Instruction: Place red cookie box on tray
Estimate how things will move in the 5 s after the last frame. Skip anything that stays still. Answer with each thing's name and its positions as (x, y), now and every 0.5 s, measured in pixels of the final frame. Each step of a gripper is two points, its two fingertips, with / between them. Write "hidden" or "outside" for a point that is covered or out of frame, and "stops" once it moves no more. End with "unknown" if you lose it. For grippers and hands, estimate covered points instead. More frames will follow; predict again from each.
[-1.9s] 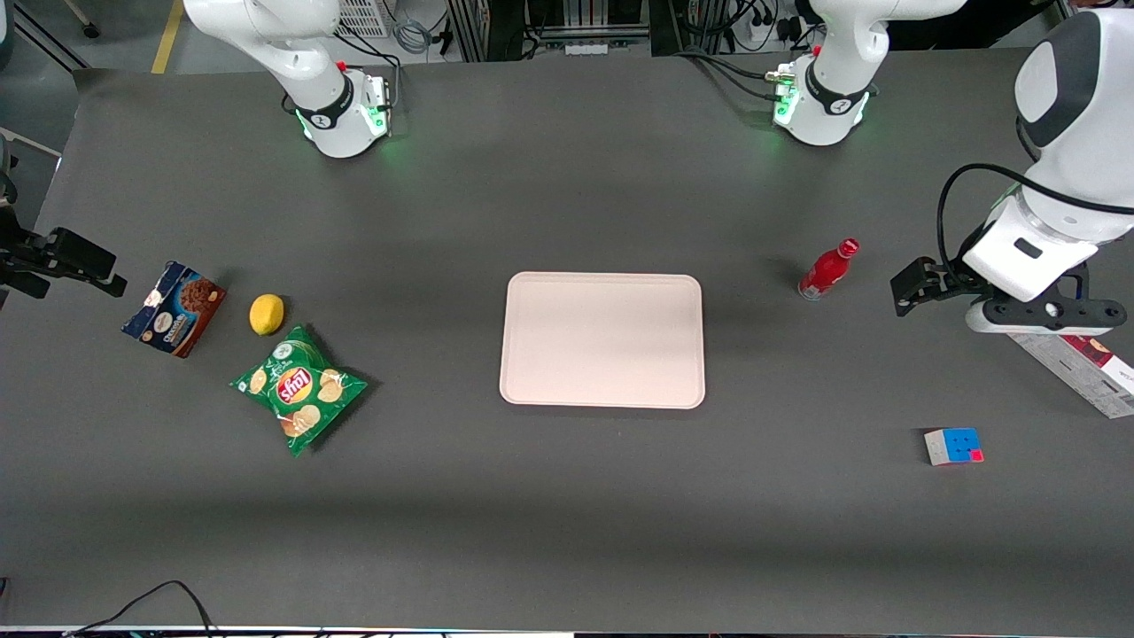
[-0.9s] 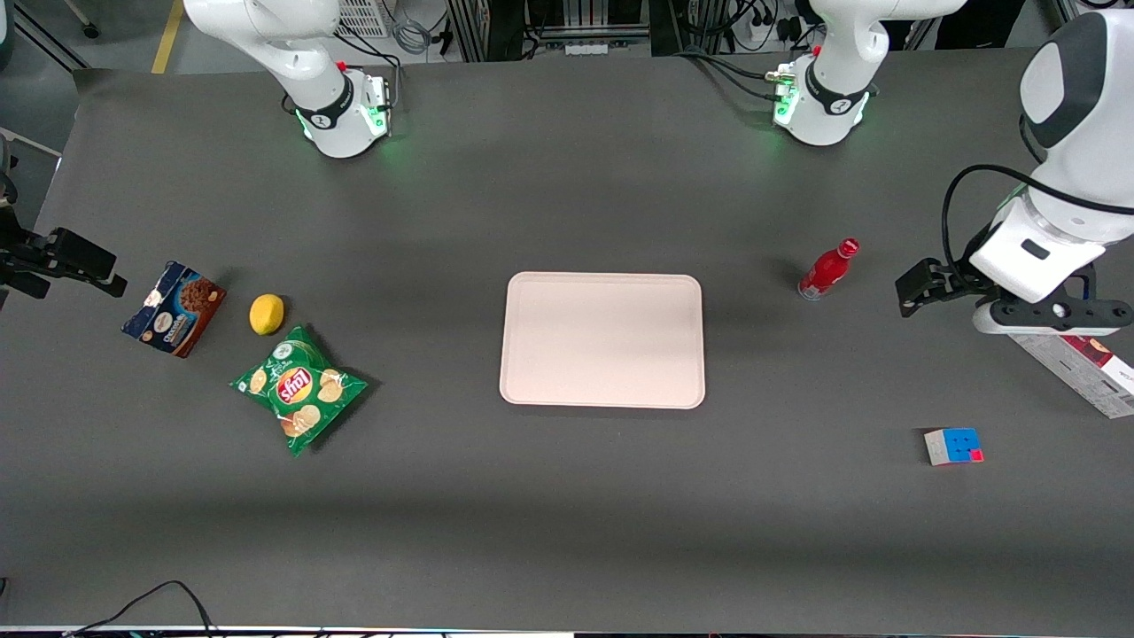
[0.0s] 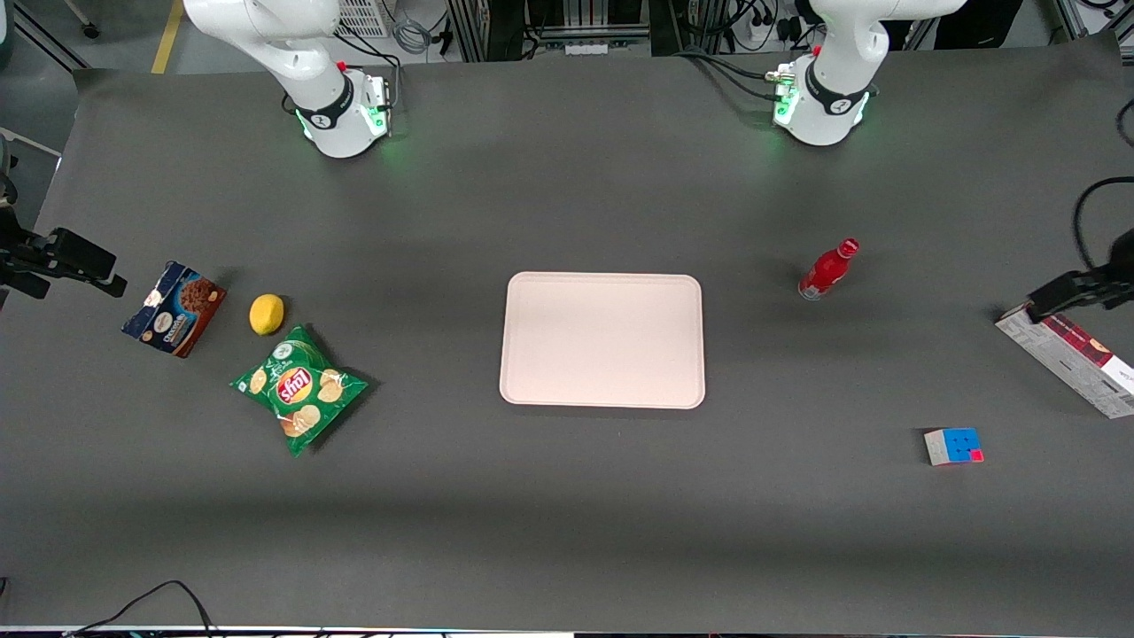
gripper: (1029, 317)/(1098, 303) (1104, 302)/outside (1109, 312)/outside (1099, 333)/outside (1095, 346)/outside (1080, 360)/(1120, 332) (1069, 366)/(1107, 341) (1071, 367)/(1110, 343) (1066, 366)/(1100, 344) (1066, 373)/(1085, 356) (1065, 371)/(1078, 361)

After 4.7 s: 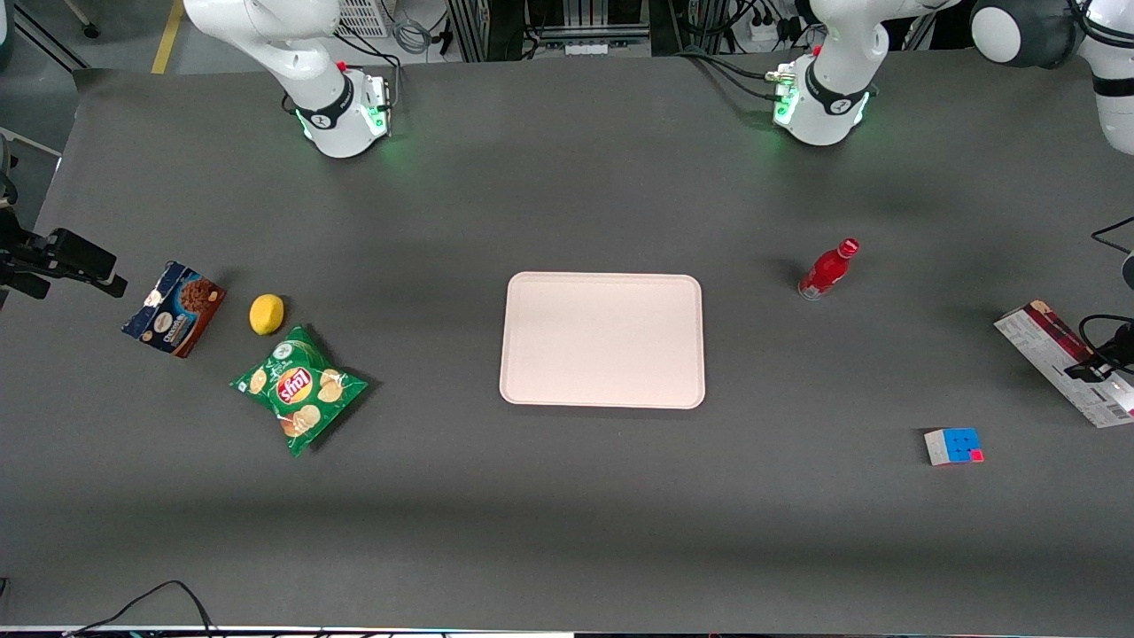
red cookie box: (1070, 363) (1068, 363) (1114, 362) (1132, 354) hidden (1086, 328) (941, 319) (796, 309) (715, 310) (691, 318) (668, 328)
gripper: (1069, 372)/(1081, 362) (1062, 371)/(1074, 361) (1117, 373)/(1132, 363) outside outside (1092, 351)/(1117, 346) (899, 338)/(924, 332) (764, 319)/(788, 316) (691, 312)/(714, 310) (658, 311)/(678, 309) (655, 331)/(674, 330)

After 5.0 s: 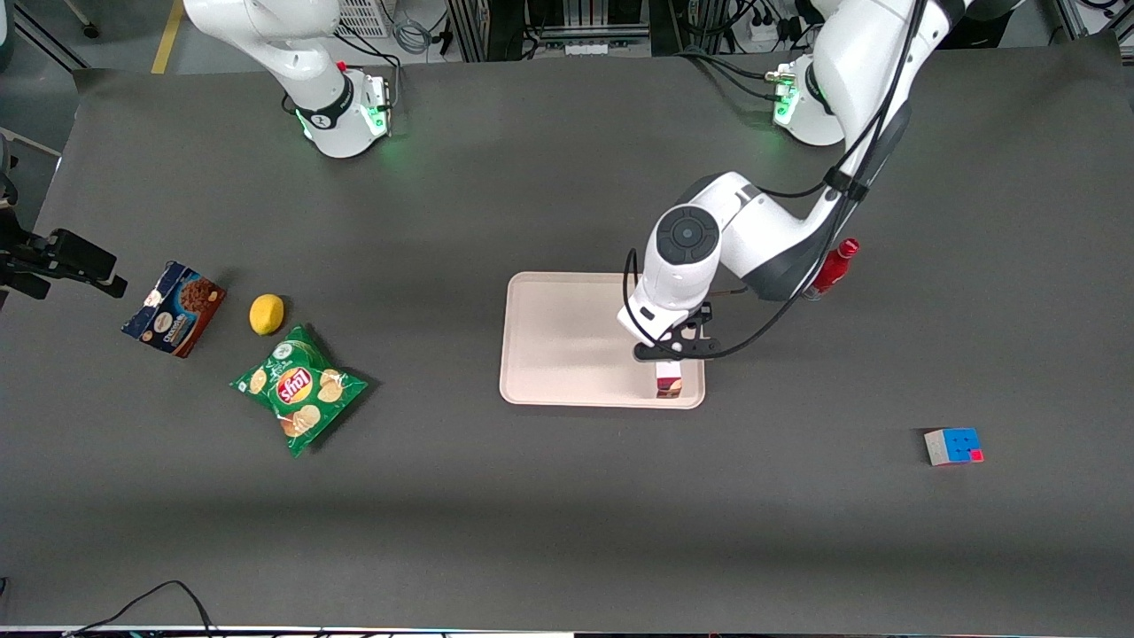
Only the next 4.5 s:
gripper: (655, 331)/(674, 330) (658, 347)/(676, 346) (658, 350)/(676, 349) (657, 350)/(679, 350) (650, 350)/(688, 349) (648, 350)/(690, 349) (654, 355)/(706, 354) (720, 359)/(781, 363) (853, 323)/(927, 326) (913, 277)/(988, 279)

